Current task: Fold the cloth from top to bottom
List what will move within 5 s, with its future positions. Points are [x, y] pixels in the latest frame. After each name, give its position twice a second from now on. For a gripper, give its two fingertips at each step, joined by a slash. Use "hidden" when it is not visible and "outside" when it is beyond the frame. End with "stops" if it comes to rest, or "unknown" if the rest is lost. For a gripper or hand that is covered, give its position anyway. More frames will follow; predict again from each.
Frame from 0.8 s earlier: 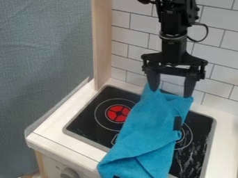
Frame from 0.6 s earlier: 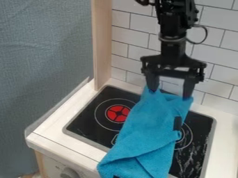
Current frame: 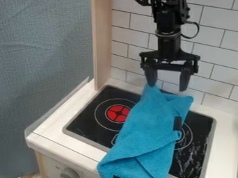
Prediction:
blue cloth: [148, 137] [148, 137] [148, 137] [148, 137] [148, 136] [147, 133] [147, 130] [147, 135] [144, 144] [142, 152] [141, 154]
black robot gripper: [152, 86]/[182, 91] [147, 80]/[173, 87] [144, 86]/[166, 91] [140, 92]/[160, 95] [145, 94]/[155, 95] [148, 84]/[153, 85] [155, 74]/[161, 75] [156, 90]/[161, 92] [145, 118]/[149, 119] [133, 145]/[137, 147] [131, 150]/[134, 151]

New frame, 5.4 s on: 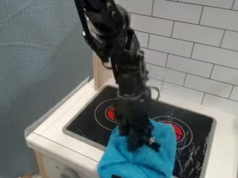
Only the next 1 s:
black robot gripper: [130, 149]/[133, 150] [136, 116]/[154, 126] [139, 96]/[166, 111]

